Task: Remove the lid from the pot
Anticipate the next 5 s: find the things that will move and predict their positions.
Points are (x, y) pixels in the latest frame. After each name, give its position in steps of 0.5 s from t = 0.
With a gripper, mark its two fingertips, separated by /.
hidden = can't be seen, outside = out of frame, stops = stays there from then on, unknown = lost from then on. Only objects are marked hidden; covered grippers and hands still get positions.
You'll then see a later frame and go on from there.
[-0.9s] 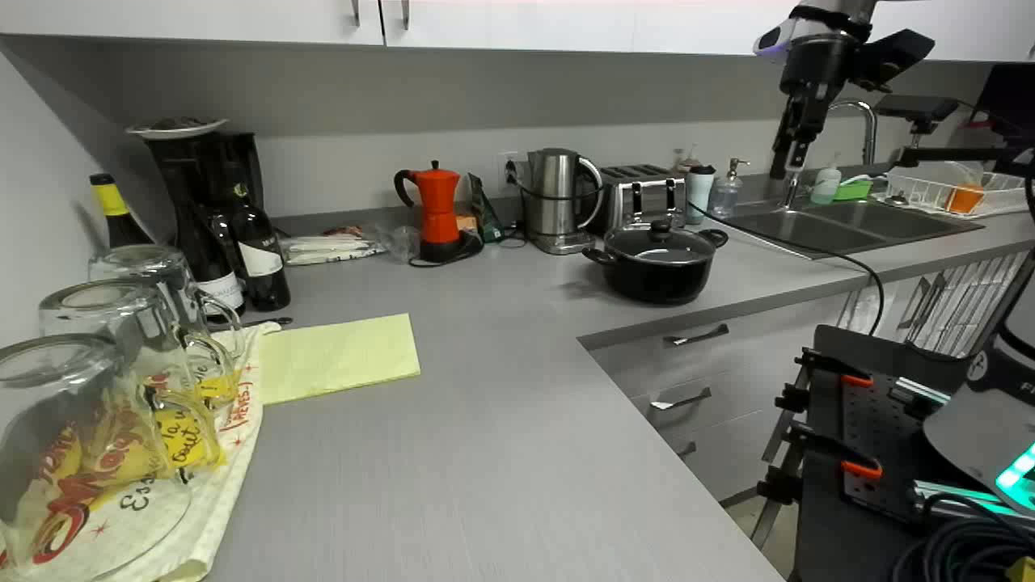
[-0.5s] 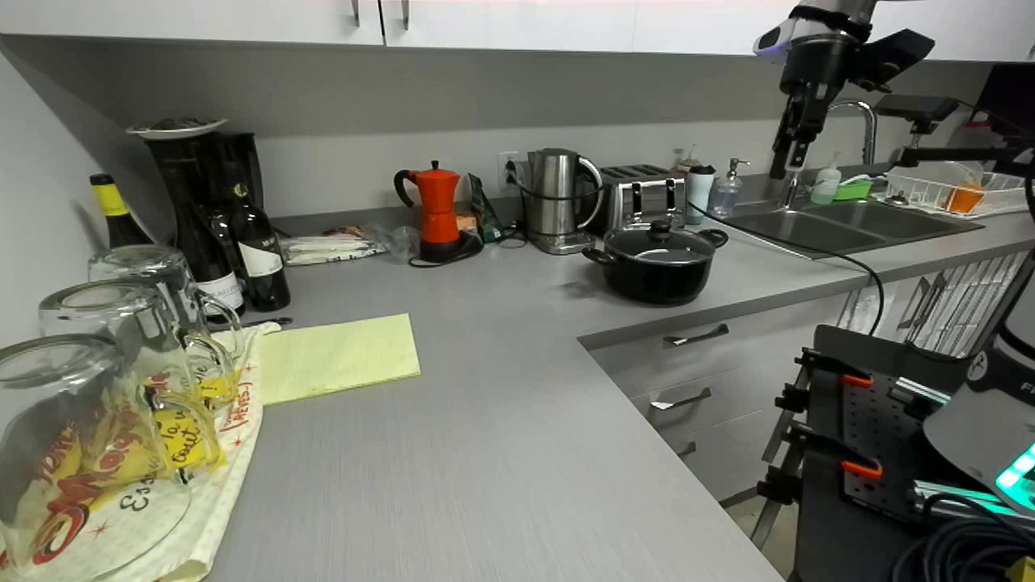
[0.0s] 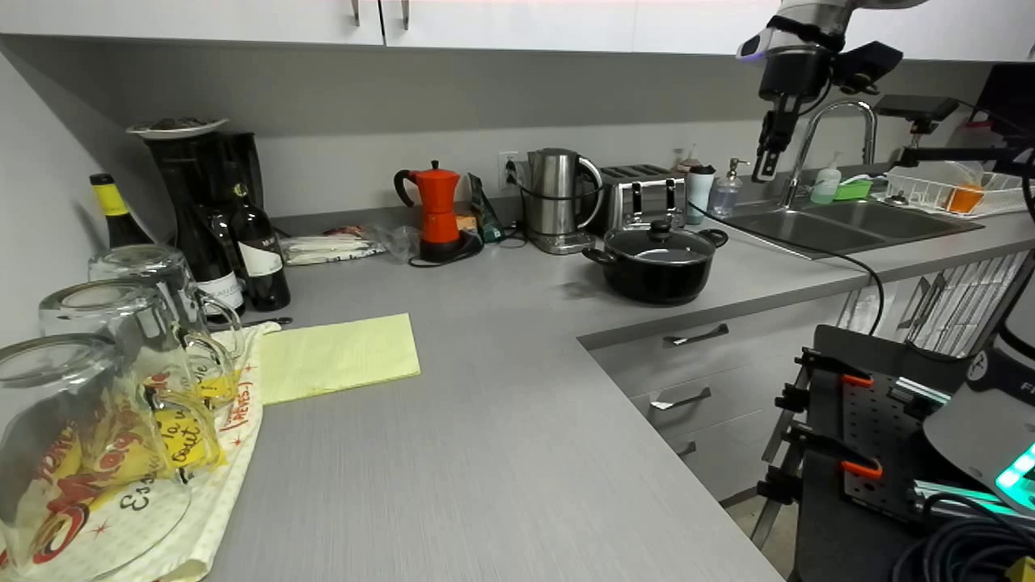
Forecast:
glass pot lid: (660, 244) (660, 244) (660, 244) (660, 244) (660, 244) (660, 244) (660, 244) (660, 241) (663, 212) (630, 192) (595, 215)
robot gripper: (757, 183)/(768, 178) (711, 193)/(729, 193) (686, 200)/(715, 200) (666, 211)/(703, 211) (653, 219)/(695, 217) (648, 224)/(686, 224) (646, 228)/(677, 228) (649, 227)/(671, 227) (654, 200)/(674, 200) (621, 179)/(639, 179) (585, 203)/(603, 202)

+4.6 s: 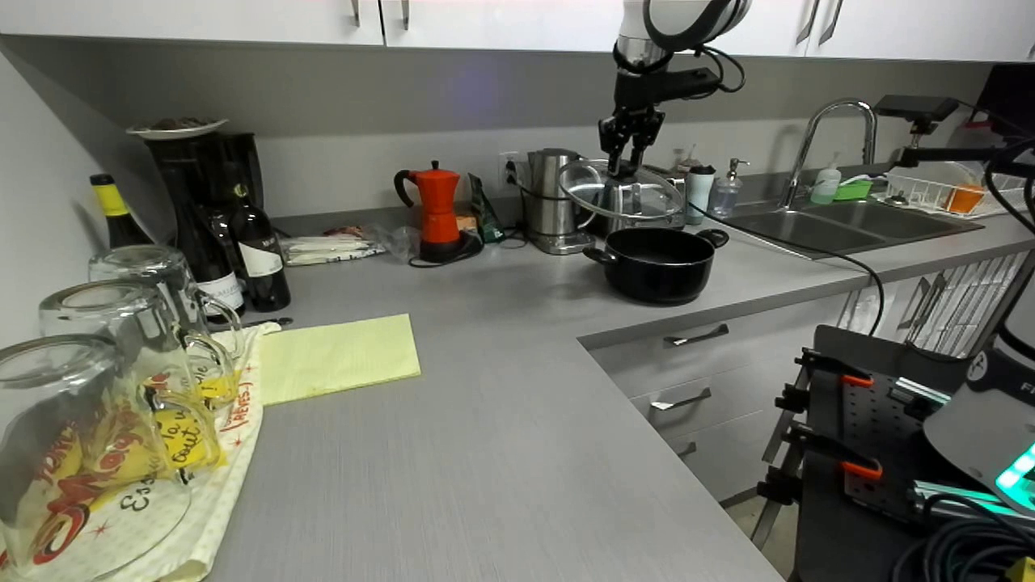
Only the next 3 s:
glass pot lid: (623, 189) (588, 222) (554, 254) (539, 287) (541, 301) stops
robot gripper: (613, 175)/(631, 175) (578, 210)/(596, 209) (544, 245)/(562, 244) (528, 279)/(545, 277) (532, 292)/(549, 291) stops

